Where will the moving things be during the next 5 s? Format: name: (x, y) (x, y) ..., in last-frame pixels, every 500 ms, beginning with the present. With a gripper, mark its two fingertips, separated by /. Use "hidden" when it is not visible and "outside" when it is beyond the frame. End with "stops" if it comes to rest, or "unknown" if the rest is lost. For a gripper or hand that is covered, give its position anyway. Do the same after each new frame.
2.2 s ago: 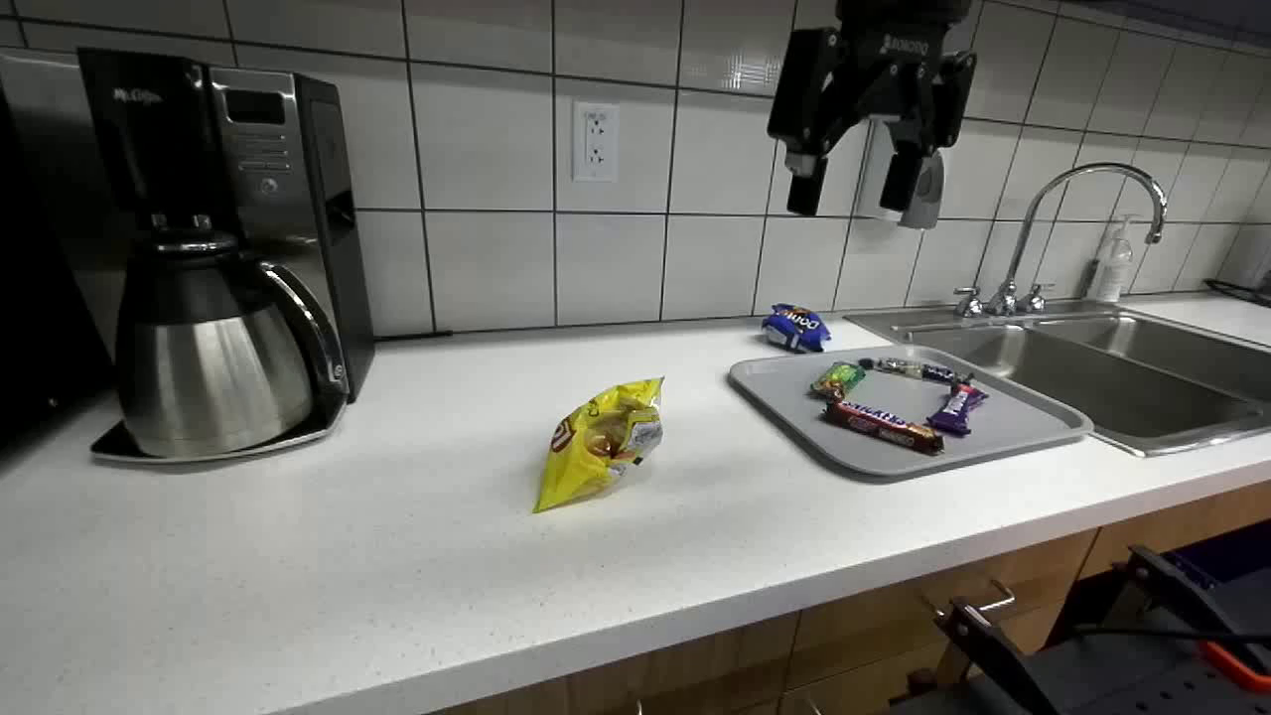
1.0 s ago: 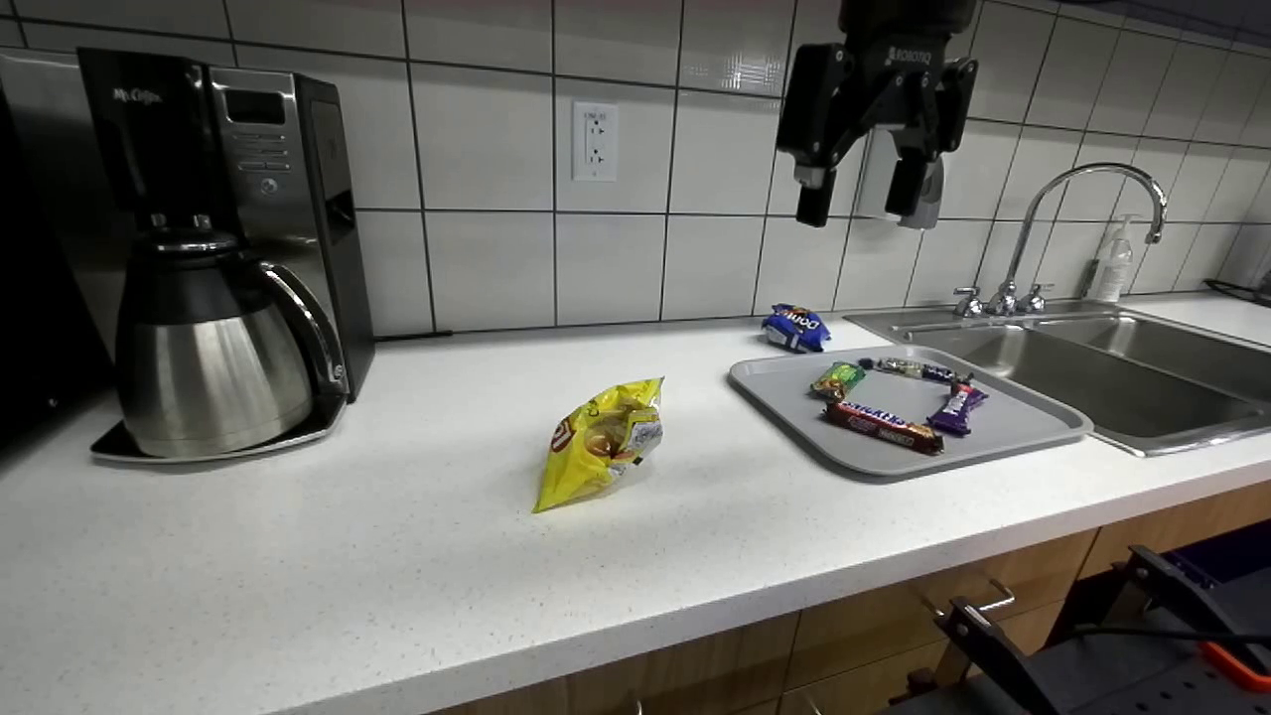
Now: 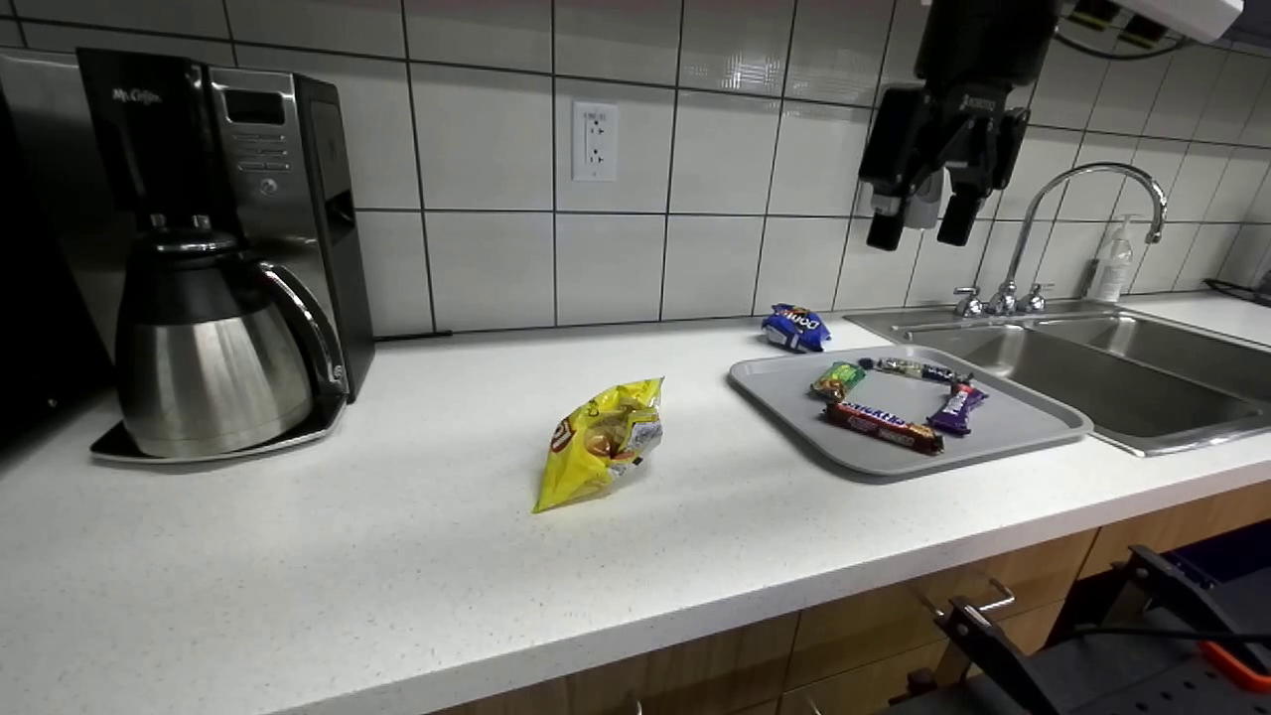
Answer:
gripper: (944, 241)/(885, 248) (946, 234)/(892, 240) (961, 242)/(921, 247) (960, 270)/(932, 278) (952, 300)/(930, 314) (942, 327)/(920, 347) (935, 356)/(912, 381) (931, 376)/(907, 403) (917, 385)/(892, 413) (905, 395)/(881, 422) (906, 402)/(883, 430)

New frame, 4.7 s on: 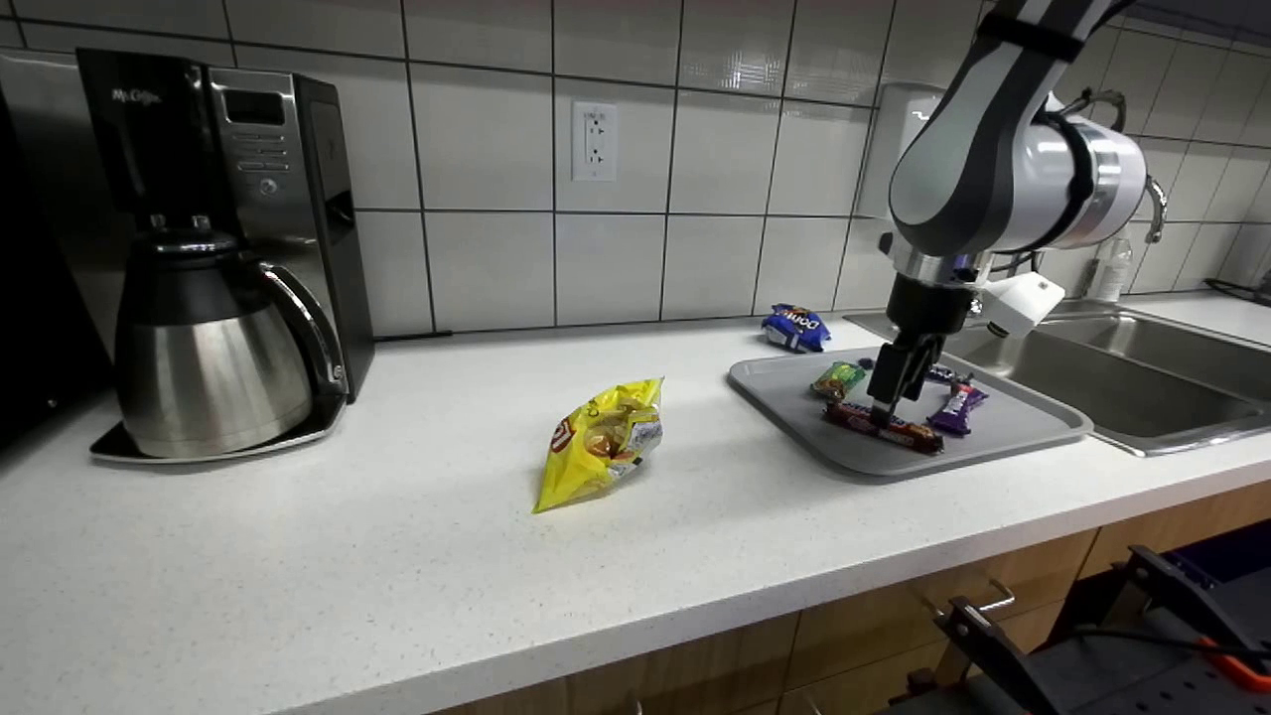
brown Snickers bar: (884, 427) (884, 427) (884, 427) (879, 421) (874, 414) (867, 406) (852, 391) (821, 386) (788, 390) (766, 403) (755, 423)
gripper: (905, 398)/(881, 426) (905, 404)/(884, 433) (903, 409)/(882, 438) (892, 427)/(883, 439) (888, 427)/(882, 434) (876, 409)/(871, 415) (860, 392)/(855, 398) (830, 386)/(825, 392) (797, 389)/(789, 395) (775, 404)/(766, 410) (765, 423)/(755, 429)

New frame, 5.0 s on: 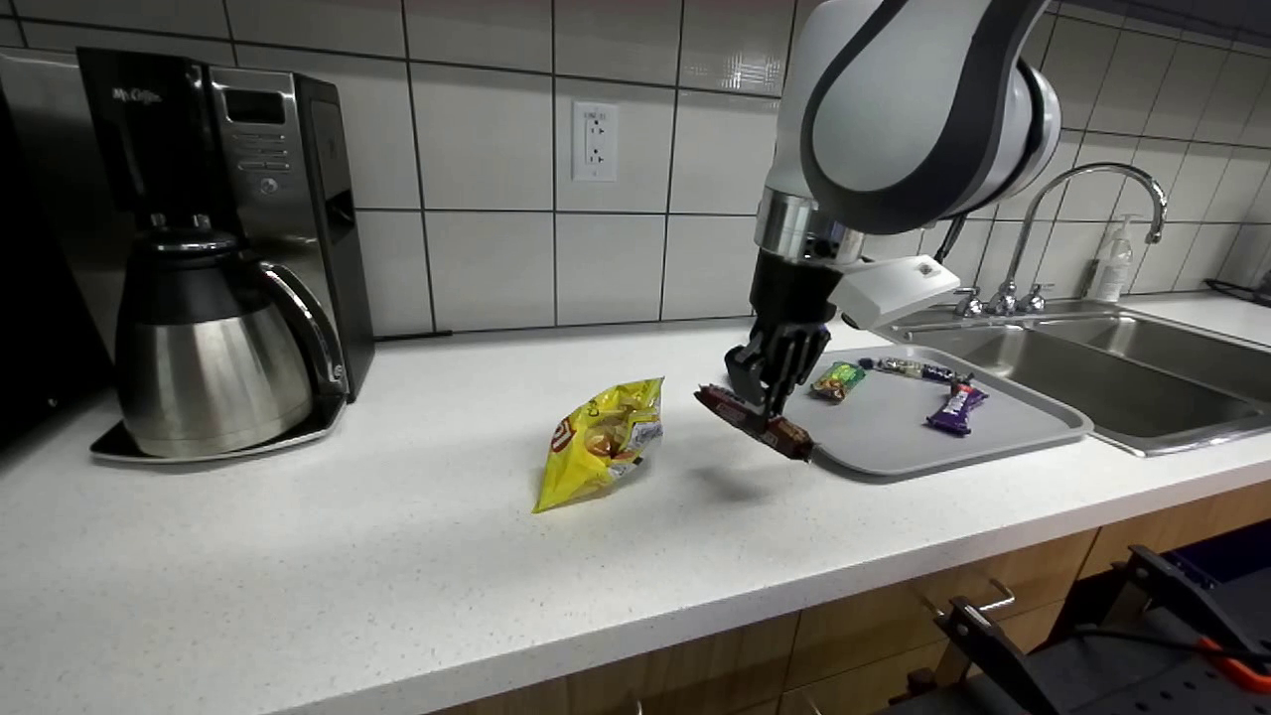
brown Snickers bar: (755, 423) (753, 444) (759, 465) (761, 485) stops
gripper: (765, 423)/(755, 429) (764, 445)/(753, 451) (769, 463)/(759, 470) (779, 454)/(748, 474) (797, 426)/(746, 455) (827, 400)/(774, 422) (872, 382)/(816, 398) (903, 370)/(844, 382) (907, 360)/(846, 369) (903, 366)/(840, 372) (891, 371)/(827, 376)

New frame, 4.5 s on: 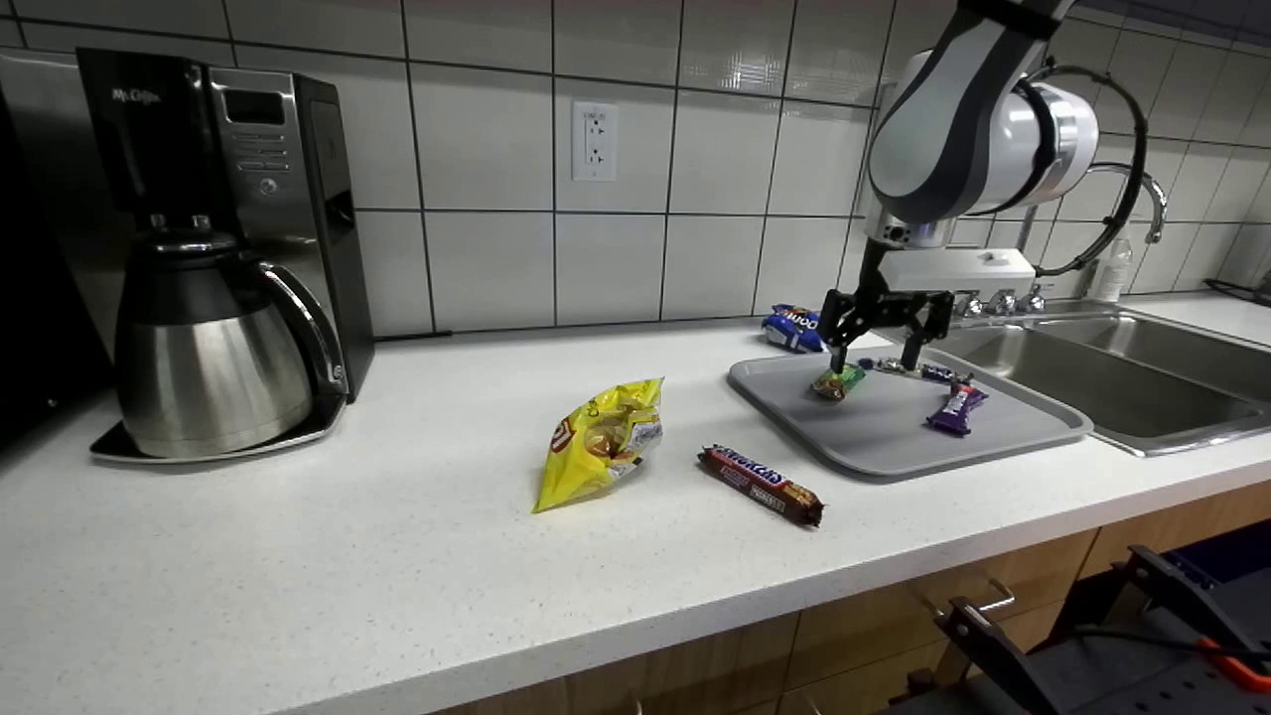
green snack packet: (838, 381) (838, 381) (838, 381) (838, 381) (838, 381) (838, 381) (841, 380) (845, 379) (849, 378) (844, 360) (820, 349)
gripper: (903, 367)/(839, 372) (890, 372)/(827, 377) (882, 374)/(819, 378) (886, 373)/(822, 376) (886, 375)/(821, 378) (883, 378)/(820, 381) (880, 383)/(821, 385) (863, 388)/(837, 388) (864, 385)/(838, 385) (857, 366)/(832, 366) (832, 356)/(806, 355)

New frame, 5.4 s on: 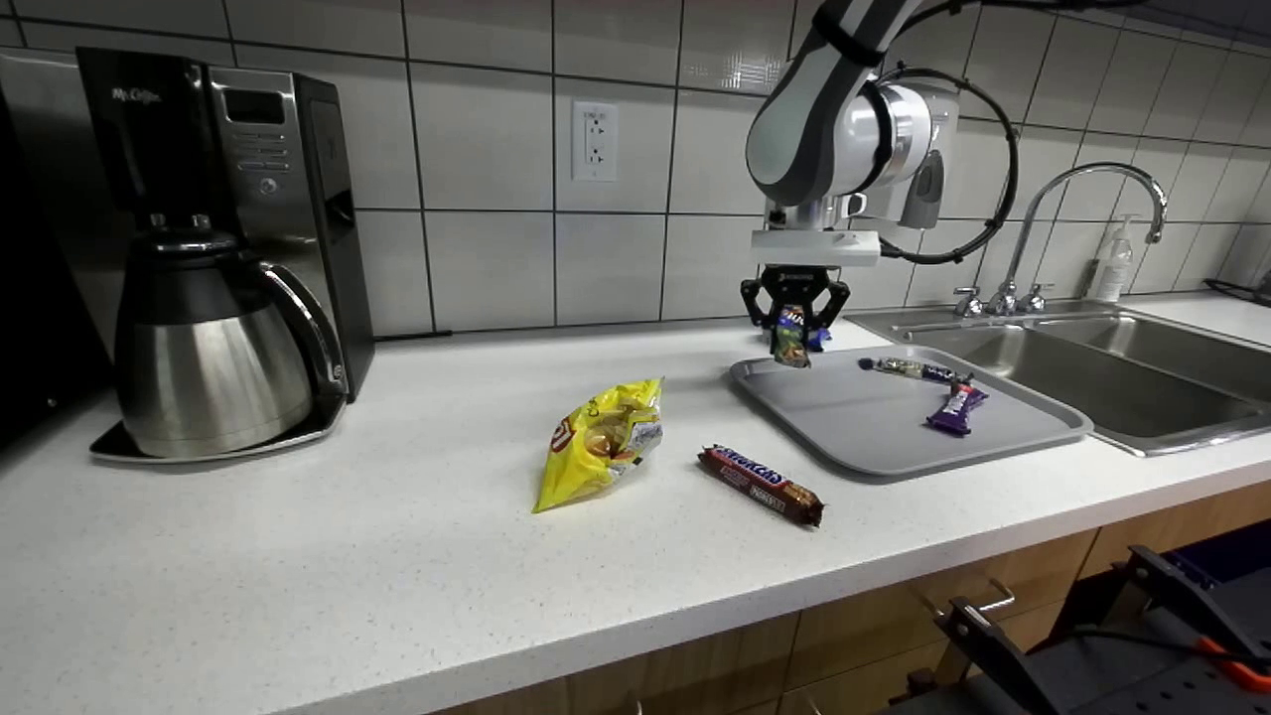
green snack packet: (790, 346) (752, 351) (723, 360) (707, 376) (696, 391) (693, 407) (691, 417) stops
gripper: (800, 353)/(774, 353) (762, 356)/(735, 356) (729, 367)/(702, 367) (713, 381)/(685, 381) (708, 400)/(680, 401) (719, 401)/(669, 403) (728, 389)/(659, 391) (745, 369)/(676, 369) (784, 358)/(714, 357) (831, 353)/(759, 349) (882, 356)/(809, 351)

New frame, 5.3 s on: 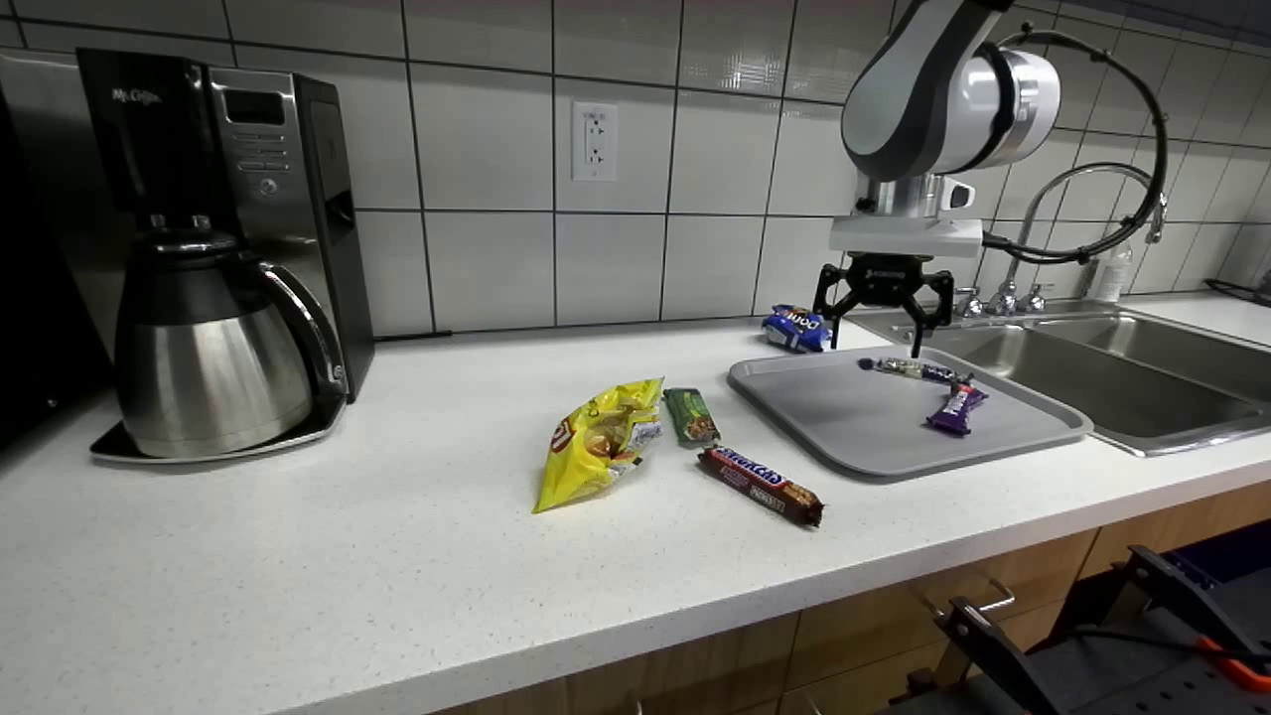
gripper: (911, 355)/(837, 348) (948, 359)/(872, 353) (983, 362)/(905, 356) (1009, 368)/(930, 362) (1019, 383)/(940, 377) (1014, 392)/(937, 387) (1009, 400)/(933, 395) (1002, 405)/(941, 402) (980, 409)/(962, 408) (978, 406)/(963, 404) (975, 396)/(960, 395)

